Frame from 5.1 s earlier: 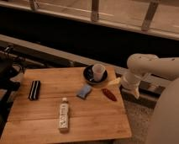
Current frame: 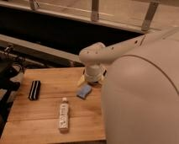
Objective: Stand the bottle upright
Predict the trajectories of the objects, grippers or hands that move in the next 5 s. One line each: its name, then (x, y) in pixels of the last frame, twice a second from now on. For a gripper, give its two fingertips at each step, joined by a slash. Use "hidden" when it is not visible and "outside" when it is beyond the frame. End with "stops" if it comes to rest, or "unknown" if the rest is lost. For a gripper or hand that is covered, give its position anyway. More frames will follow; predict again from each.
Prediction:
robot's right gripper: (81, 87)/(105, 85) (72, 89)/(95, 87) (60, 93)/(84, 89) (61, 95)/(84, 91) (61, 97)/(84, 93) (60, 99)/(83, 94) (54, 99)/(77, 94) (54, 102)/(76, 98) (58, 103)/(73, 100) (58, 104)/(75, 101) (57, 105)/(75, 103)

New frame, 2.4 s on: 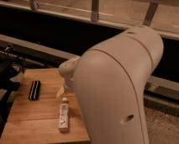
white labeled plastic bottle: (64, 116) (64, 116) (64, 116) (64, 116) (64, 116) (64, 116) (64, 114) (65, 112) (66, 110) (67, 108) (68, 106)
robot's right gripper: (60, 99)/(83, 94) (55, 99)/(77, 94) (54, 101)/(76, 97) (57, 102)/(74, 99) (59, 103)/(73, 100) (57, 105)/(74, 103) (60, 105)/(73, 104) (65, 104)/(67, 104) (66, 102)/(68, 102) (67, 101)/(68, 101) (67, 99)/(68, 99)

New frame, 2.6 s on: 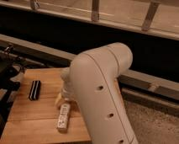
white labeled plastic bottle: (64, 116) (65, 114) (65, 112) (66, 109) (67, 107) (68, 105) (69, 103) (69, 101) (70, 99) (71, 97) (72, 95)
robot's right gripper: (57, 105)/(75, 103) (61, 105)/(72, 104) (66, 104)/(67, 104) (66, 102)/(68, 102) (67, 101)/(68, 101) (67, 99)/(68, 99) (67, 96)/(68, 96) (66, 93)/(67, 93) (66, 89)/(67, 88) (66, 84)/(67, 84) (66, 80)/(67, 80)

